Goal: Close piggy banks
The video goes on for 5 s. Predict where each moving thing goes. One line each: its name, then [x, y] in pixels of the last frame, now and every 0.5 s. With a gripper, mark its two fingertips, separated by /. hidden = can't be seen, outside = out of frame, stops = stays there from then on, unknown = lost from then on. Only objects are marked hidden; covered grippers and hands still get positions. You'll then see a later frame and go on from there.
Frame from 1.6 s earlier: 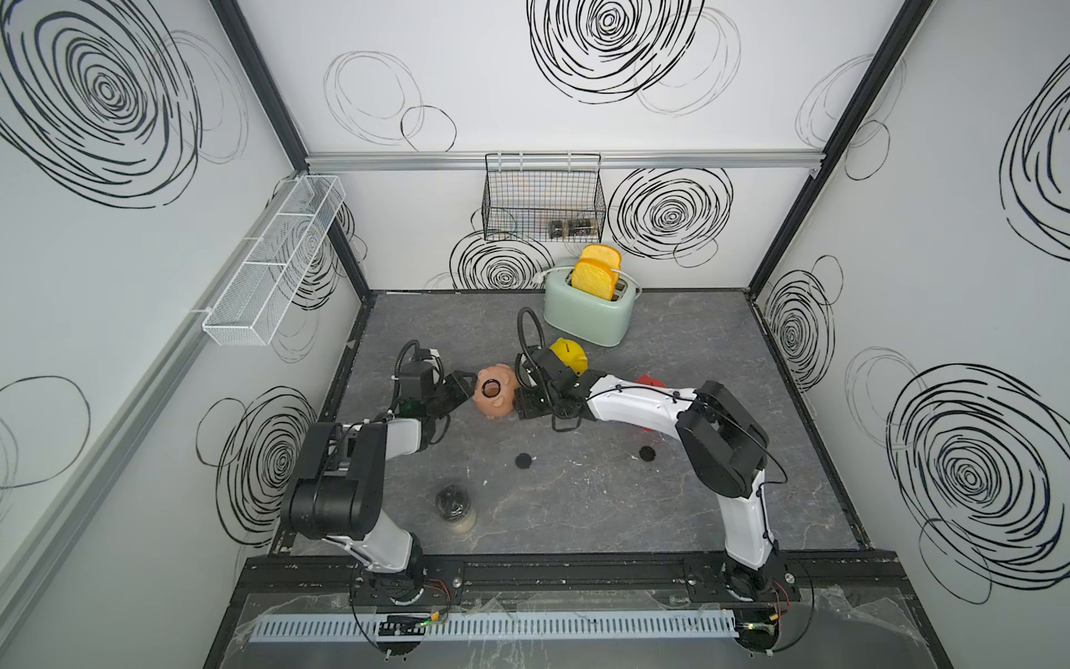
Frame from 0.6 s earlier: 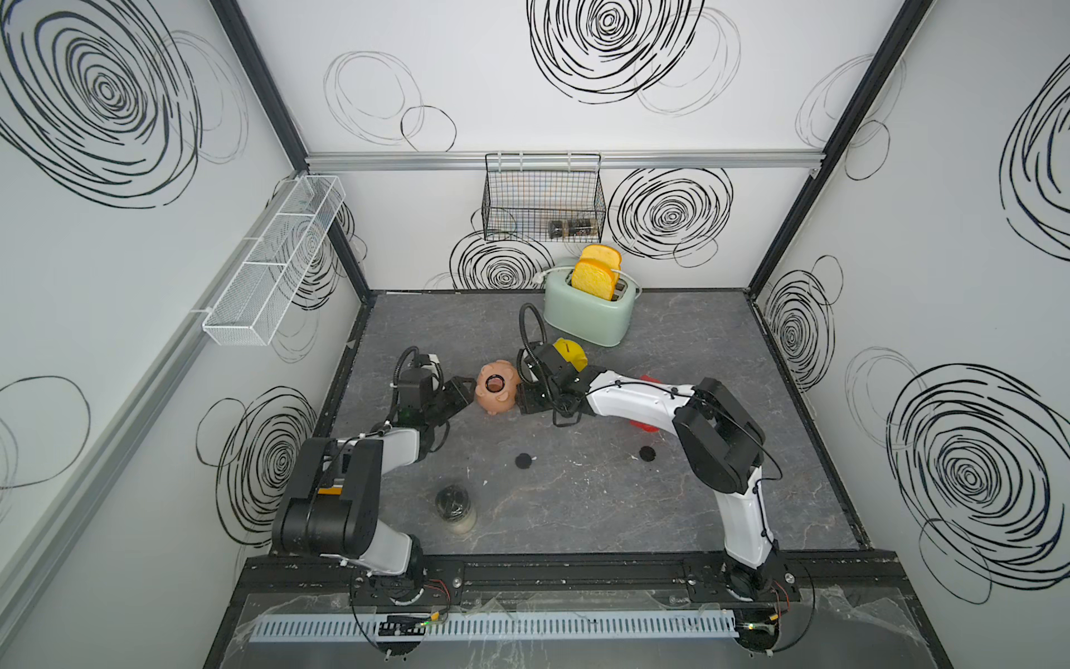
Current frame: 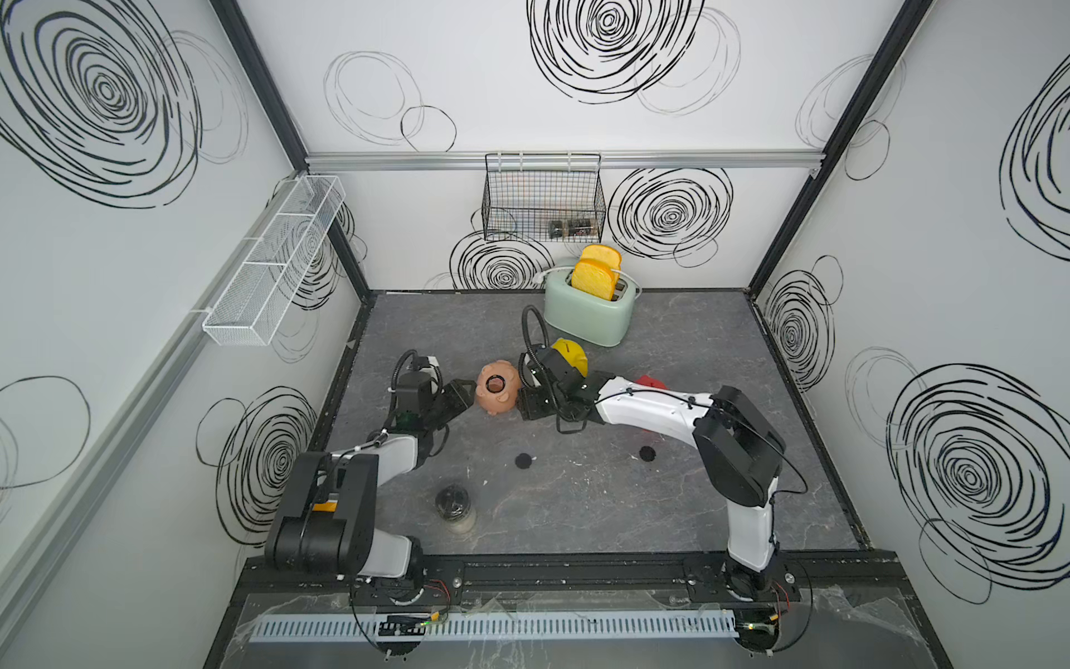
robot's left gripper: [466, 391]/[476, 384] [464, 382]/[474, 375] [456, 366]/[469, 360] [414, 388]/[448, 377] [409, 391]/[444, 380] stops
robot's right gripper: [517, 402]/[540, 397] [520, 401]/[544, 395] [522, 416]/[547, 407] [527, 449]/[548, 440] [518, 461]/[529, 455] [515, 457]/[522, 453] [517, 460]/[524, 456] [521, 463]/[527, 459] [524, 460]/[527, 458] [526, 459]/[526, 459] [540, 442]/[541, 441]

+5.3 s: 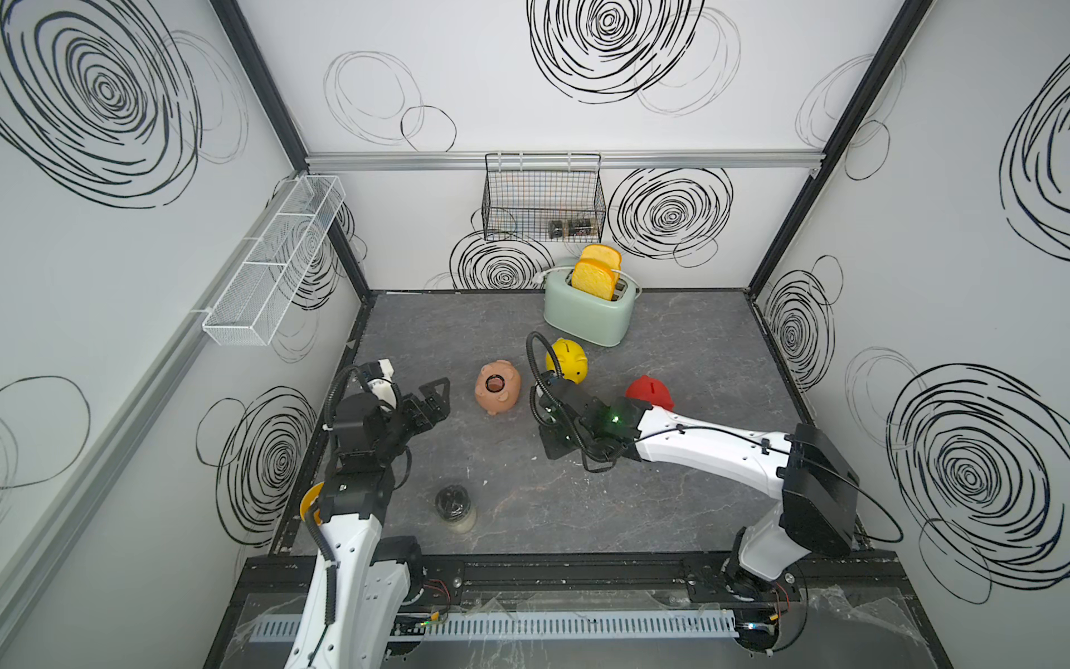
robot's left gripper: [415, 396]/[448, 381] [442, 384]/[463, 365] [455, 382]/[470, 368] [455, 377]/[468, 364] [457, 380]/[469, 367] [457, 380]/[469, 367] [458, 382]/[471, 369] [460, 383]/[472, 370] [465, 386]/[477, 373] stops
robot's right gripper: [547, 432]/[548, 431] [526, 401]/[527, 401] [510, 382]/[511, 382] [496, 376]/[497, 375] stops

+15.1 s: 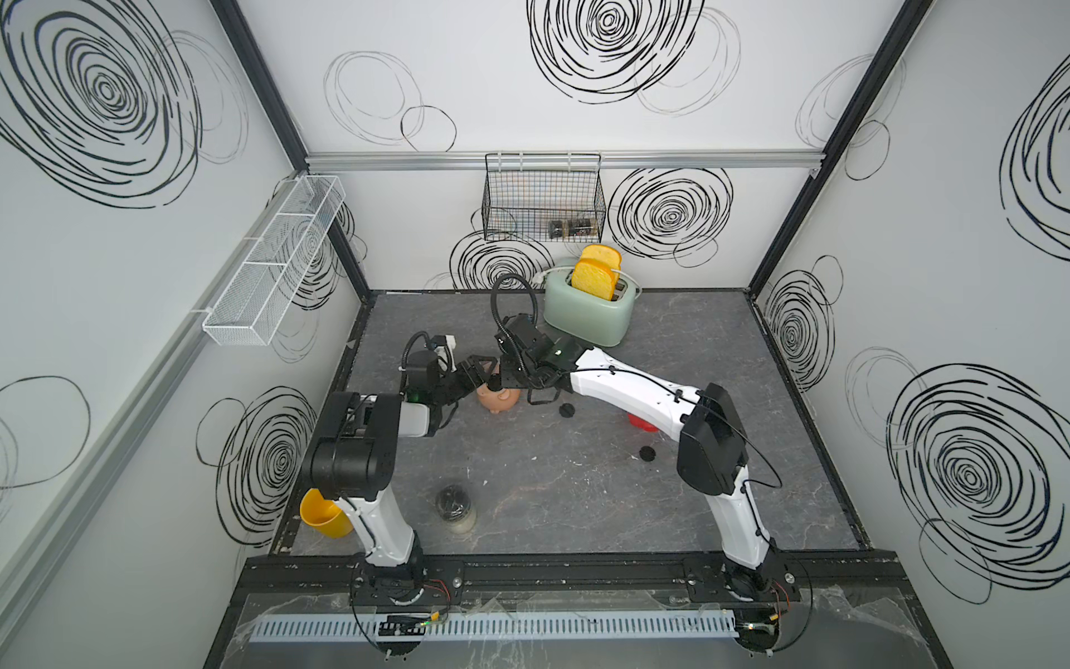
yellow piggy bank: hidden [567, 363] [567, 363] hidden [567, 363] [566, 365] [564, 369] [555, 383] [555, 388] stops
robot's left gripper: [483, 372]/[498, 361] [485, 375]/[500, 363] [481, 370]/[497, 358] [461, 364]/[484, 352] stops
robot's right gripper: [508, 373]/[516, 373] [518, 384]/[528, 384] [519, 380]/[532, 378] [542, 363]/[568, 360] [564, 340]/[591, 340] [553, 337]/[579, 336] [552, 345]/[577, 344] [542, 361]/[566, 359] [545, 362]/[570, 358] [537, 366]/[574, 358] [535, 373]/[572, 362]

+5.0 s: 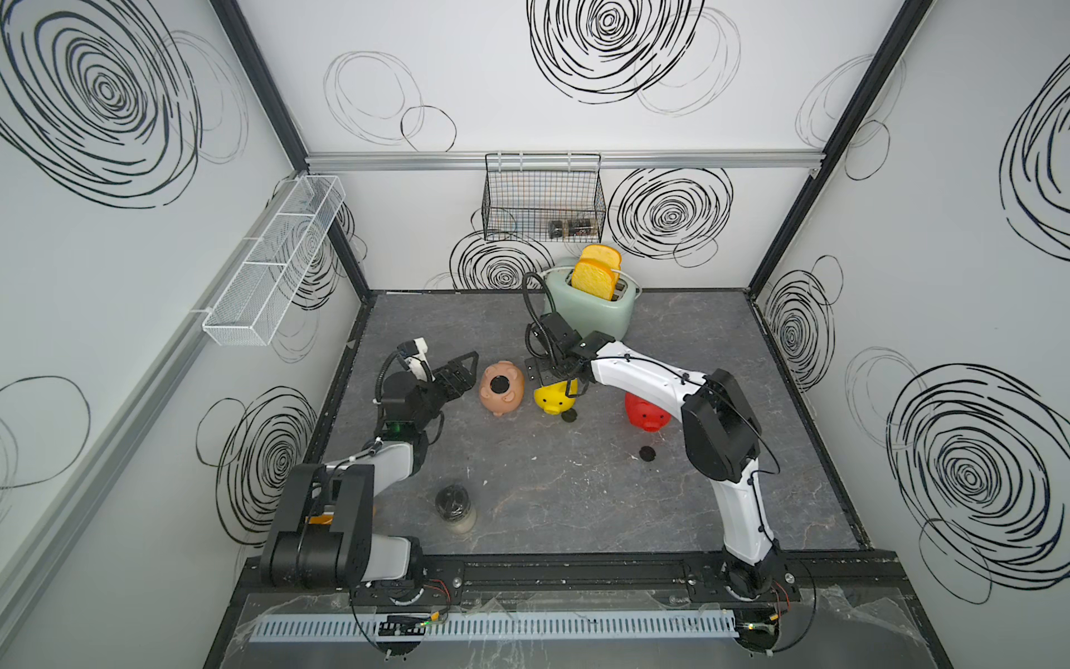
yellow piggy bank: [557, 391] [565, 390] [565, 390] [567, 390] [567, 396] [564, 414] [562, 429] [563, 449] stops
black round plug: [568, 415] [570, 416] [570, 416] [570, 417] [568, 421] [562, 436] [560, 449] [560, 472] stops
robot's left gripper: [453, 366]/[476, 355] [454, 367]/[477, 356] [455, 366]/[477, 355] [455, 367]/[477, 356] [455, 367]/[477, 355] [455, 367]/[477, 355] [455, 367]/[477, 355] [455, 367]/[477, 355] [452, 363]/[475, 352] [468, 366]/[497, 359] [491, 384]/[524, 383]
robot's right gripper: [535, 373]/[571, 362] [544, 378]/[577, 362] [543, 372]/[578, 362] [547, 370]/[579, 365] [547, 374]/[578, 369] [542, 392]/[574, 386] [539, 404]/[570, 397] [536, 426]/[565, 414] [536, 427]/[565, 414] [565, 393]/[595, 385] [584, 431]/[608, 424]

